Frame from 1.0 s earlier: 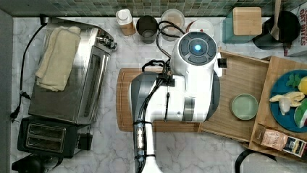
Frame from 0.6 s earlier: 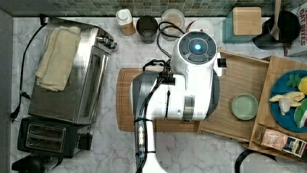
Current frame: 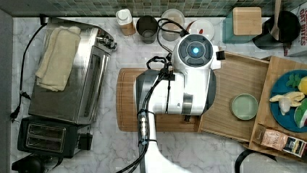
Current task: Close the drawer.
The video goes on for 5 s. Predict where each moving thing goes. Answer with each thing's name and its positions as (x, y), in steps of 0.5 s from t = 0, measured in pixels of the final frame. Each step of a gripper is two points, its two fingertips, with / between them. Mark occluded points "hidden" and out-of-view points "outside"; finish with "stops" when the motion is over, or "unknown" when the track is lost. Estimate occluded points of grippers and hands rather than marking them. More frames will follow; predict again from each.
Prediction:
wooden drawer with black handle: (233, 96) (233, 96) (233, 96) (233, 96) (233, 96) (233, 96) (242, 98) (261, 103) (280, 107) (283, 107) (283, 108)
small green bowl: (244, 107) (244, 107) (244, 107) (244, 107) (244, 107) (244, 107) (252, 108) hidden hidden hidden hidden
gripper: (184, 71)/(180, 68) (183, 73)/(179, 71) (183, 76)/(179, 75) (182, 74)/(178, 72) (185, 74)/(181, 72) (192, 79)/(189, 78) (202, 83)/(198, 82) (220, 88)/(216, 87) (242, 93)/(238, 93) (244, 94)/(240, 93) (244, 94)/(240, 93)

